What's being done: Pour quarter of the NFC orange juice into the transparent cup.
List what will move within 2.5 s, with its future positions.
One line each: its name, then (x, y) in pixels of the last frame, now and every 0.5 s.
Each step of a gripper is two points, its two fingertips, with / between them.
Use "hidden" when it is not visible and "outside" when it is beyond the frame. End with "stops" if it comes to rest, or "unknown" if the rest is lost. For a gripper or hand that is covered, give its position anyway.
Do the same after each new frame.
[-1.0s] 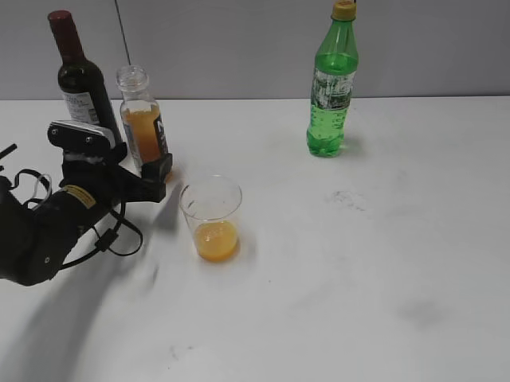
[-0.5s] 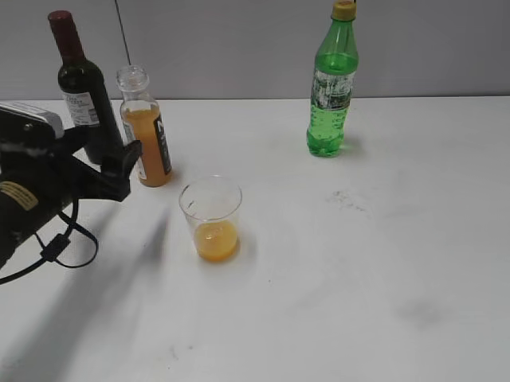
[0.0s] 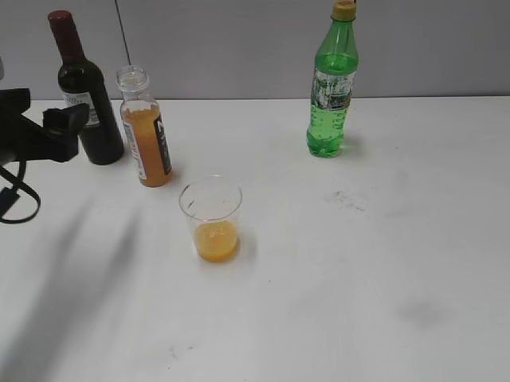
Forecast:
robot's left gripper: (25, 99)/(78, 113) outside outside outside outside outside

